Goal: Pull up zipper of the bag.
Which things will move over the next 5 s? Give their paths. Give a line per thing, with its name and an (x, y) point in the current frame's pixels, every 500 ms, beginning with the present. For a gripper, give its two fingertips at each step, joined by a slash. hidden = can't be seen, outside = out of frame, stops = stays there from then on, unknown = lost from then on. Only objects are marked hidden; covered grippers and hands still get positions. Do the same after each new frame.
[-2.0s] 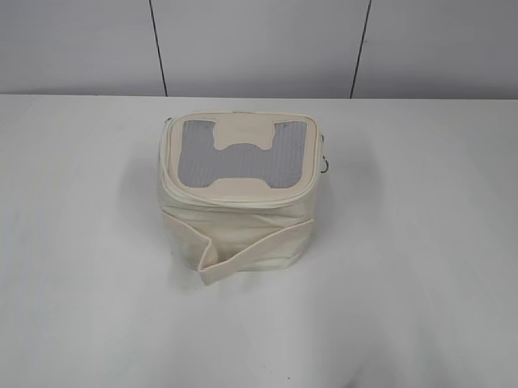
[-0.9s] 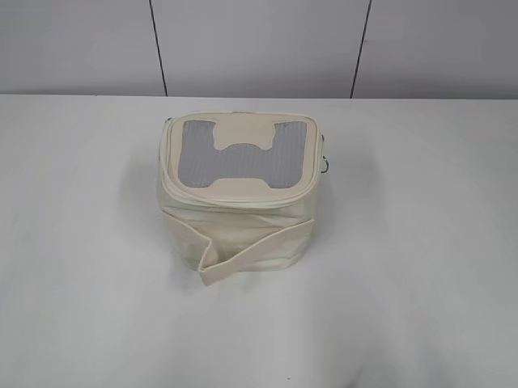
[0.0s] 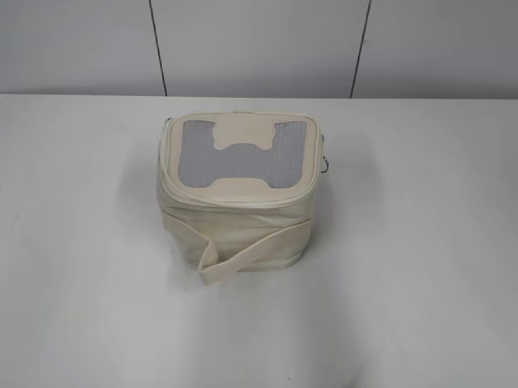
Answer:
metal zipper pull with ring: (168, 124) (168, 124) (168, 124) (168, 124) (168, 124) (168, 124) (168, 124) (168, 124) (168, 124) (160, 128) (147, 137)
robot's left gripper: outside (50, 148)/(71, 144) (97, 171)/(117, 168) (104, 160)/(124, 160) (114, 150)/(133, 151) (141, 154)/(153, 171) (148, 127)/(159, 145) (165, 139)/(175, 156) (178, 142)/(183, 151) (170, 152)/(170, 152) (135, 146)/(135, 146)
robot's right gripper: outside (325, 52)/(341, 47) (227, 93)/(238, 85) (199, 116)/(211, 108) (211, 123)/(213, 122) stops

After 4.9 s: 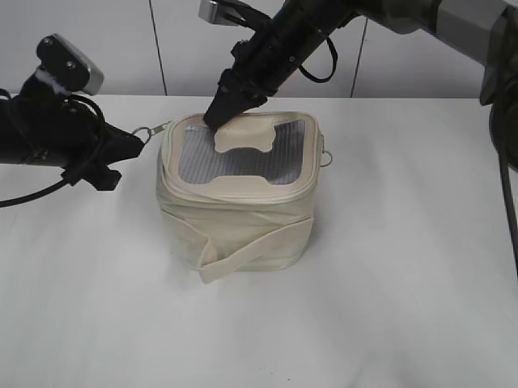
metal zipper pull with ring: (149, 133) (135, 159) (160, 200) (185, 218) (204, 219) (222, 219) (228, 221) (232, 224) (234, 226) (239, 226) (241, 225)
metal zipper pull with ring: (325, 154) (321, 152) (321, 147) (321, 145) (321, 145) (321, 145) (321, 147) (322, 150) stops
robot's left gripper: (140, 147)/(140, 147) (120, 174)/(120, 174) (160, 222)/(160, 222) (174, 244)/(174, 244) (166, 236)/(166, 236) (211, 251)/(211, 251) (267, 241)/(268, 242) (187, 184)/(209, 204) (186, 63)/(206, 72) (258, 74)/(270, 85) (267, 114)/(278, 126)
robot's right gripper: (212, 124)/(213, 123) (205, 125)/(206, 124) (203, 124)/(205, 124) (203, 125)/(205, 125) (203, 125)/(205, 125) (203, 125)/(205, 125) (205, 125)/(206, 124) (232, 99)/(249, 101) (319, 67)/(334, 75) (350, 139)/(367, 140) (346, 140)/(361, 138)

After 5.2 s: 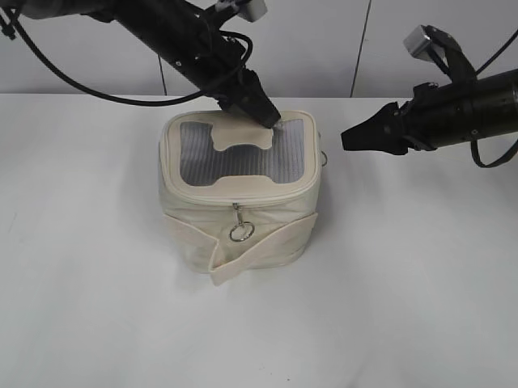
cream fabric bag with mesh lid: (239, 190) (239, 190) (239, 190) (239, 190) (240, 191) (237, 191) (229, 188) (234, 183) stops
metal zipper pull with ring: (241, 225) (241, 225) (240, 224) (238, 224) (240, 227) (231, 222) (195, 214) (218, 210) (223, 206) (218, 206) (231, 211)
metal zipper pull with ring: (323, 154) hidden hidden hidden hidden (319, 199) (243, 219) (261, 213) (257, 206) (235, 204) (241, 211)
robot's left gripper: (269, 118)/(276, 125) (271, 122)/(272, 123) (270, 122)/(272, 123) (270, 121)/(271, 123) (273, 123)/(274, 124) (272, 121)/(274, 122) (273, 130)/(274, 131) (270, 114)/(272, 114) (269, 109)/(271, 109) (261, 95)/(273, 98) (195, 47)/(213, 48)
robot's right gripper: (346, 141)/(361, 138) (327, 172)/(341, 161) (314, 163)/(328, 151) (305, 154)/(307, 152) (332, 178)/(333, 178) (324, 212)/(325, 211) (226, 236)/(226, 236) (267, 238)/(268, 238) (228, 218)/(228, 217) (232, 238)/(262, 228) (387, 237)/(425, 222)

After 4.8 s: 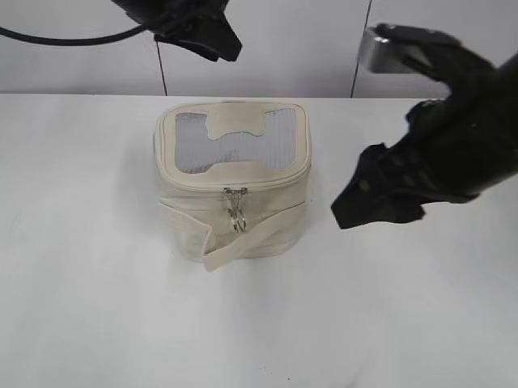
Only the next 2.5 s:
robot's left gripper: (224, 52)/(240, 53) outside outside stops
robot's right gripper: (337, 219)/(373, 208) outside outside stops

